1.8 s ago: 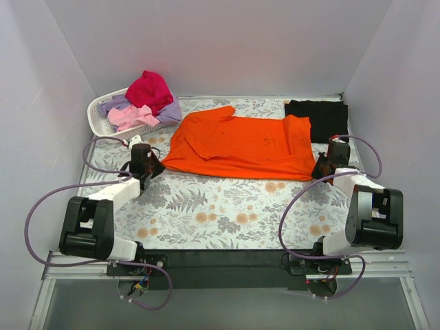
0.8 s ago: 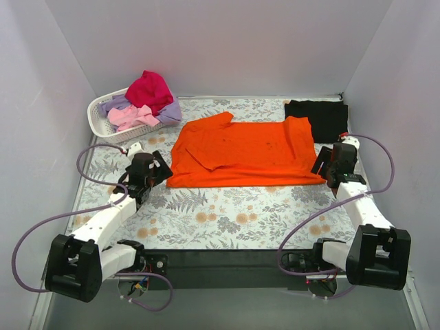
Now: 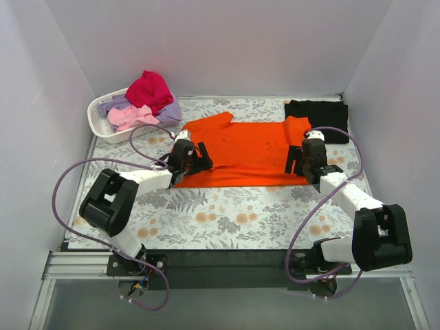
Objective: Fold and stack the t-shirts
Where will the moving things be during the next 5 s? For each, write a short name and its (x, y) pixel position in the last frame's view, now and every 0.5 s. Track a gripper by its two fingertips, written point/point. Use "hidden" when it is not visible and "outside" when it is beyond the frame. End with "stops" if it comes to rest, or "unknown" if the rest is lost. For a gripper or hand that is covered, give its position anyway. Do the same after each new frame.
orange t-shirt: (244, 153) (244, 153) (244, 153) (244, 153) (244, 153) (244, 153) (244, 154) (244, 155) (243, 159) (243, 162) (243, 163)
robot's left gripper: (195, 168)/(212, 162) (202, 164)/(213, 160) (207, 160)/(209, 159) (211, 153)/(213, 152) (212, 147)/(216, 145) (207, 145)/(222, 141) (211, 164)/(228, 162) (203, 167)/(222, 164) (201, 170)/(220, 167) (198, 177)/(216, 173) (194, 165)/(215, 161)
robot's right gripper: (289, 166)/(308, 169) (285, 166)/(304, 168) (283, 168)/(302, 169) (282, 167)/(301, 168) (281, 168)/(300, 169) (282, 167)/(301, 168) (290, 160)/(309, 162) (303, 160)/(317, 163) (308, 163)/(322, 166) (311, 167)/(326, 170) (299, 158)/(318, 160)

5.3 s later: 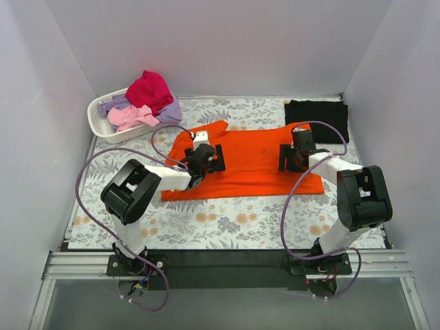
orange t-shirt: (243, 163) (238, 168) (234, 177) (233, 184) (233, 188) stops
robot's left gripper: (201, 163)/(221, 161) (196, 170)/(215, 166) (190, 178)/(209, 173) (190, 184)/(209, 178) (193, 167)/(216, 162) (189, 144)/(211, 142) (186, 139)/(206, 139) (191, 143)/(208, 144) (199, 146)/(201, 146) (197, 143)/(200, 144) (196, 159)/(198, 159)
robot's right gripper: (282, 168)/(298, 169) (275, 177)/(291, 177) (273, 188)/(289, 187) (273, 198)/(290, 198) (270, 163)/(290, 162) (273, 145)/(293, 145) stops

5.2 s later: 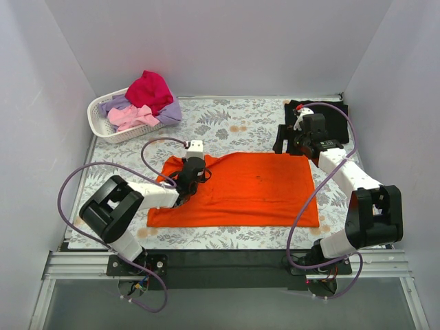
robot's left gripper: (198, 165)/(201, 166) (187, 181)/(207, 181) (185, 149)/(206, 145) (190, 161)/(207, 159) (198, 168)/(201, 168) (195, 175)/(199, 174) (186, 171)/(205, 169) (192, 168)/(207, 167) (193, 170)/(202, 170) (193, 171)/(195, 171) (183, 180)/(185, 180)

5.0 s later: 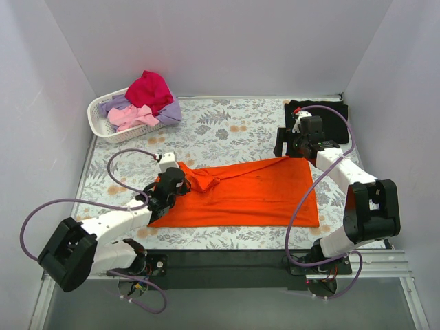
robot's left gripper: (183, 180)/(185, 180) (171, 195)/(182, 191) (168, 190)/(182, 182) (172, 179)/(183, 173) (173, 176)/(177, 173) (174, 174)/(176, 173) (173, 176)/(175, 175) (176, 187)/(182, 184) (174, 191)/(180, 187) (176, 191)/(180, 188) (177, 189)/(181, 186)
robot's right gripper: (275, 151)/(294, 151) (274, 151)/(293, 151) (274, 151)/(293, 151) (275, 151)/(294, 151) (293, 149)/(313, 153) (298, 157)/(314, 161) (299, 151)/(309, 153) (300, 151)/(305, 152) stops

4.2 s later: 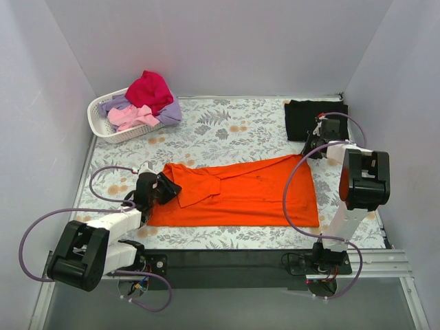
robot's left gripper: (174, 191)/(181, 187) (177, 191)/(181, 188) (178, 192)/(182, 189) (179, 188)/(181, 187) (181, 188)/(183, 187) (178, 187)/(180, 186) (174, 193)/(182, 188) (175, 196)/(182, 192) (183, 196)/(185, 195) (177, 192)/(178, 191) (174, 193)/(175, 192)
robot's right gripper: (301, 153)/(302, 154) (301, 153)/(302, 154) (300, 153)/(301, 154) (300, 156)/(302, 157) (307, 157)/(309, 158) (313, 164)/(315, 165) (313, 168)/(315, 168) (312, 168)/(314, 168) (313, 167)/(315, 167) (319, 170)/(322, 171) (322, 177)/(324, 178)

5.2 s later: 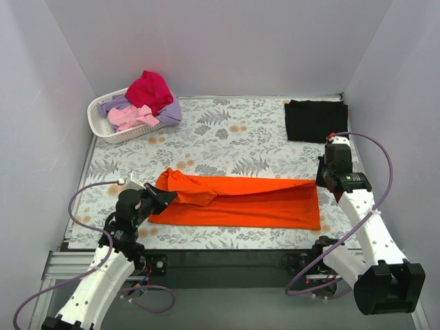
orange t-shirt: (235, 201) (235, 202) (235, 202) (235, 201) (236, 200) (236, 199) (240, 175) stops
robot's left gripper: (175, 194)/(177, 193) (178, 198)/(180, 197) (179, 198)/(180, 197) (169, 197)/(183, 183) (186, 183)/(200, 172) (188, 188)/(204, 177) (196, 162)/(213, 155) (185, 147)/(205, 139) (166, 165)/(186, 155) (174, 173)/(194, 165) (177, 174)/(196, 166)
robot's right gripper: (322, 179)/(324, 179) (319, 184)/(321, 184) (311, 188)/(314, 187) (298, 182)/(320, 177) (279, 182)/(298, 179) (277, 182)/(294, 183) (278, 160)/(294, 161) (238, 157)/(252, 152) (212, 171)/(221, 167) (206, 175)/(212, 172) (206, 176)/(213, 173)

